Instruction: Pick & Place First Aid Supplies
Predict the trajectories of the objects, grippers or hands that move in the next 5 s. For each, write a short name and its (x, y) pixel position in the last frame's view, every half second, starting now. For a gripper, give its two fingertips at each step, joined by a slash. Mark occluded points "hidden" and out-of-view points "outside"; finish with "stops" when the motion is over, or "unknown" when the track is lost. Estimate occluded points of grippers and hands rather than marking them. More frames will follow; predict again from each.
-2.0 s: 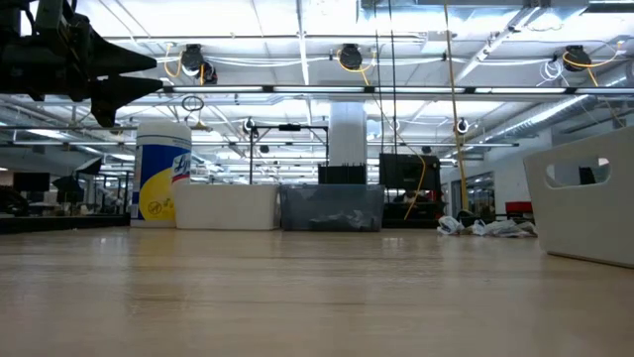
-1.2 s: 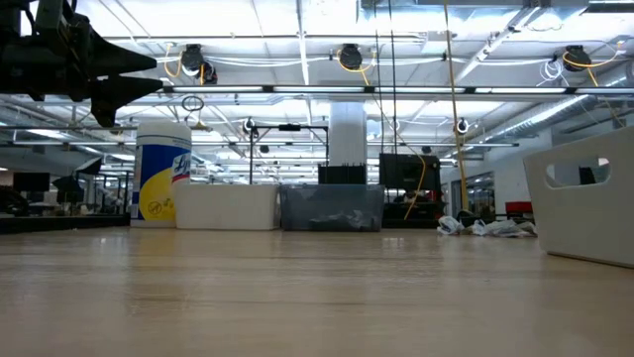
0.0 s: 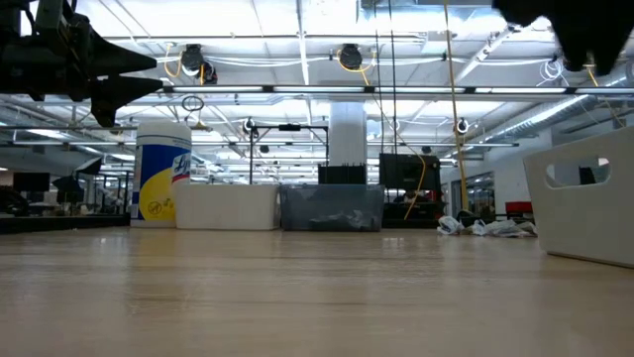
crumpled white wrapper: (528, 228) (528, 228) (528, 228) (528, 228) (528, 228) (528, 228) hidden hidden (560, 129) hidden hidden
robot's right gripper: (584, 67)/(608, 69) (513, 129)/(537, 126) (513, 180)/(539, 176) (511, 191)/(536, 186) (520, 215)/(544, 210) (527, 221)/(546, 217) (549, 223)/(549, 223) (534, 177)/(534, 177) (535, 134)/(536, 134) outside outside

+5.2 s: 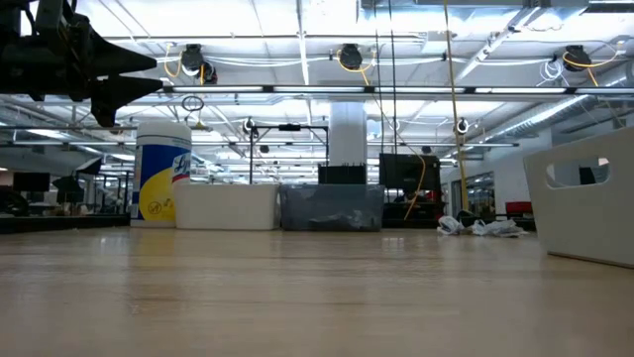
crumpled white wrapper: (501, 228) (501, 228) (501, 228) (501, 228) (501, 228) (501, 228) (503, 228) (506, 228) (532, 176) (558, 124) hidden
robot's right gripper: outside outside outside (541, 98)/(565, 96) (489, 141)/(511, 141) (490, 200)/(510, 199) (494, 225)/(510, 226) (511, 225)/(511, 225) (506, 165)/(506, 166) (530, 123)/(530, 123) outside

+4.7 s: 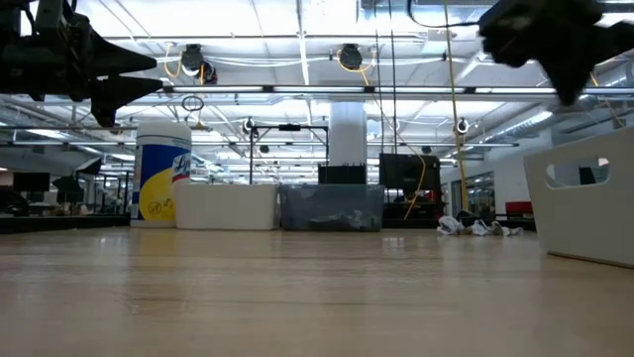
robot's right gripper: (567, 102)/(567, 102) outside outside outside outside outside (566, 101)/(595, 110) (482, 140)/(505, 147) (442, 163)/(463, 169) (433, 169)/(453, 174) (441, 195)/(461, 198)

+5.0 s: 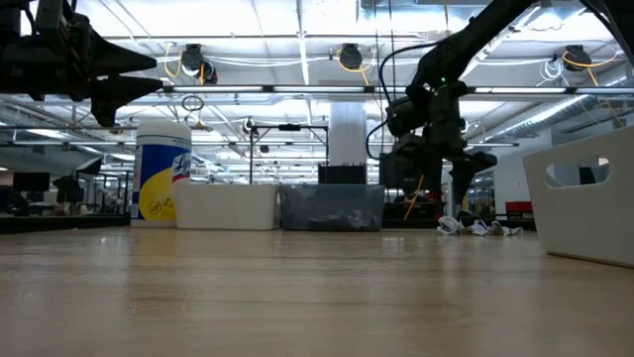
crumpled white and blue wrapper: (450, 225) (450, 225) (448, 214) (473, 180) (538, 125) (577, 91) hidden hidden hidden hidden hidden
robot's right gripper: (441, 195)/(461, 198) (440, 213)/(461, 216) (448, 213)/(450, 213) (455, 163)/(455, 163) (506, 114)/(506, 114) outside outside outside outside outside (614, 89)/(632, 94)

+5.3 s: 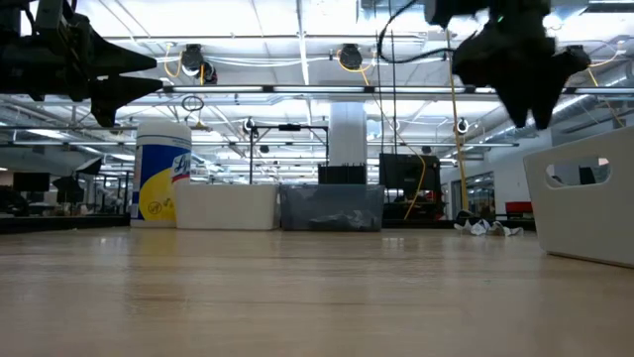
small bandage wrapper: (499, 229) (499, 229) (499, 229) (499, 229) (497, 222) (493, 188) (490, 155) hidden hidden hidden hidden
robot's right gripper: (529, 122)/(548, 122) (490, 152)/(508, 152) (489, 195)/(508, 193) (488, 221)/(508, 221) (500, 226)/(504, 226) (502, 184)/(502, 184) (506, 141)/(506, 141) (575, 100)/(575, 100) outside outside outside

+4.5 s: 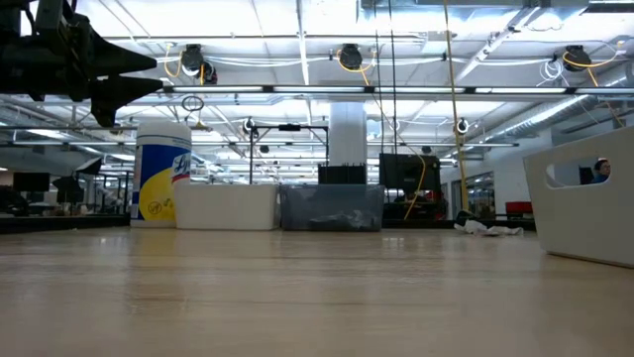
small white paper scrap: (474, 227) (474, 227) (474, 227) (474, 227) (474, 227) (474, 227) (474, 227) (475, 227) (479, 226) (493, 212) (524, 169)
robot's right gripper: outside outside outside outside (630, 88)/outside (487, 131)/(515, 138) (465, 161)/(491, 165) (458, 211)/(487, 215) (468, 231)/(486, 232) (492, 207)/(492, 207) (521, 149)/(521, 149)

